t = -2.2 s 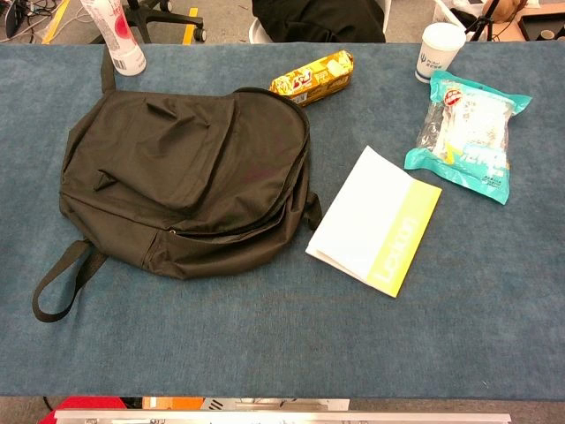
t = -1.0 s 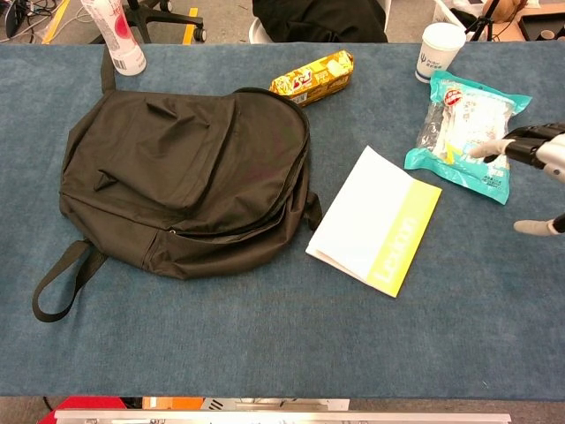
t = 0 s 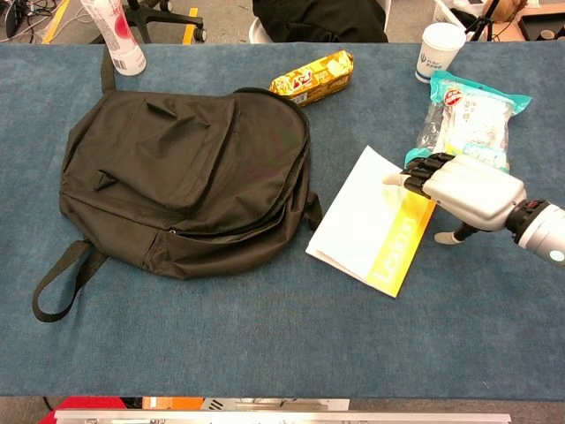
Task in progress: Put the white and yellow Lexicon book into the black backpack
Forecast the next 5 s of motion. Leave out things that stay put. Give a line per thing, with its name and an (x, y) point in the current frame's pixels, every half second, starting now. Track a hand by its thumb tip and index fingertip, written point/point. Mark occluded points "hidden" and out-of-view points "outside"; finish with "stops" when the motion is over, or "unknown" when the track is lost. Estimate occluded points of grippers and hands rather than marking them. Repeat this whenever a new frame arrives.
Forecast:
white and yellow Lexicon book: (374, 222) (369, 220) (342, 217) (314, 217) (314, 208) (328, 194) (378, 121) (450, 37) (482, 21) (487, 27) (495, 30)
left robot hand: outside outside outside outside outside outside outside (21, 182)/(55, 104) (119, 213)/(167, 152) (182, 228)/(232, 169) (222, 234)/(275, 169)
right robot hand: (436, 238)/(384, 180) (422, 226)/(373, 174) (393, 210)/(350, 165) (365, 208)/(327, 178) (361, 197)/(340, 183) (379, 172)/(365, 164) (436, 118)/(424, 99) (521, 42)/(512, 9) outside outside outside

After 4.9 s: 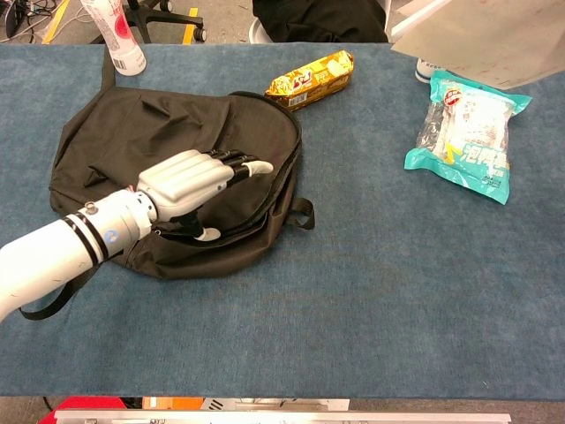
white and yellow Lexicon book: (493, 31) (503, 28) (505, 28) (501, 35) (477, 45) (424, 78) (329, 117) (281, 134) (253, 152) (235, 153) (216, 146)
black backpack: (176, 181) (177, 181) (177, 181) (176, 181) (177, 178) (180, 173) (182, 168) (181, 166) (181, 164) (181, 161) (180, 158)
left robot hand: (218, 234)/(271, 169) (240, 235)/(290, 170) (254, 210)/(290, 140) (245, 169)/(258, 137) (214, 127)/(219, 98) (204, 98)/(209, 71) (200, 87)/(202, 56) (197, 81)/(201, 48) (198, 75)/(200, 42) (198, 71)/(200, 37) (197, 65)/(198, 32)
right robot hand: outside outside outside outside outside (481, 66)/(465, 47) (388, 87)/(367, 74) (325, 103)/(306, 91) (287, 125)/(268, 114) (265, 131)/(245, 119) (244, 127)/(222, 112)

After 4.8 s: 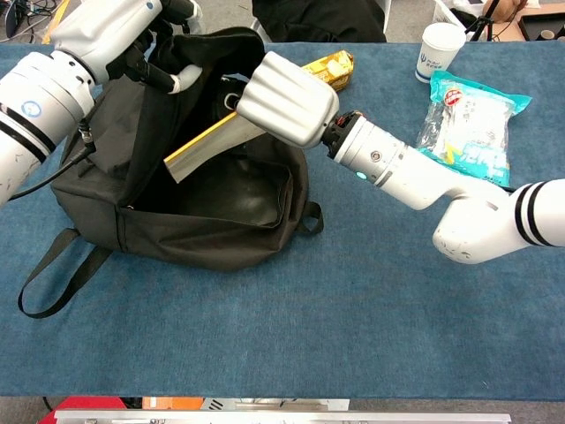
white and yellow Lexicon book: (221, 140) (210, 156) (200, 155) (189, 148) (191, 153) (202, 163) (213, 170) (221, 169) (207, 166) (201, 169) (203, 175)
left robot hand: (199, 69)/(200, 35) (196, 60)/(197, 26) (195, 55)/(194, 21) (191, 52)/(189, 17) (186, 53)/(184, 17) (183, 55)/(182, 19) (180, 57)/(180, 22) (177, 61)/(178, 26) stops
right robot hand: (250, 119)/(228, 104) (235, 138)/(214, 124) (226, 136)/(205, 121) (213, 131)/(192, 115) (217, 141)/(197, 126) (235, 147)/(190, 113) (260, 158)/(200, 110) (282, 170)/(235, 130) (265, 163)/(235, 129) (265, 173)/(225, 134) (276, 170)/(220, 102)

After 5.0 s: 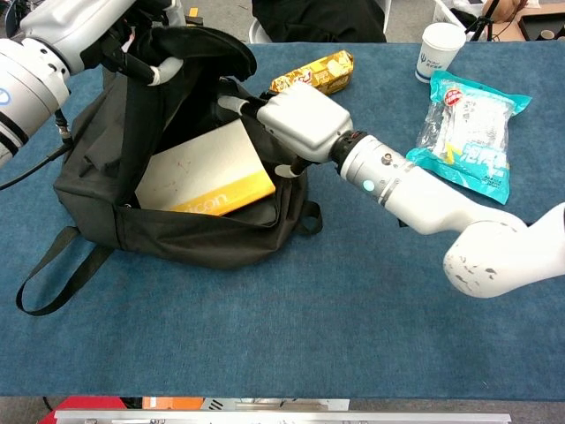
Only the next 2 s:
white and yellow Lexicon book: (203, 175) (202, 180) (202, 186) stops
black backpack: (180, 157) (182, 170) (184, 178) stops
left robot hand: (181, 62)/(181, 27) (198, 100)/(207, 60) (211, 163)/(251, 78) (174, 140)/(204, 44) (79, 142)/(88, 49)
right robot hand: (276, 170)/(220, 102) (355, 138)/(304, 58) (434, 105)/(396, 12) (496, 92)/(460, 1) outside

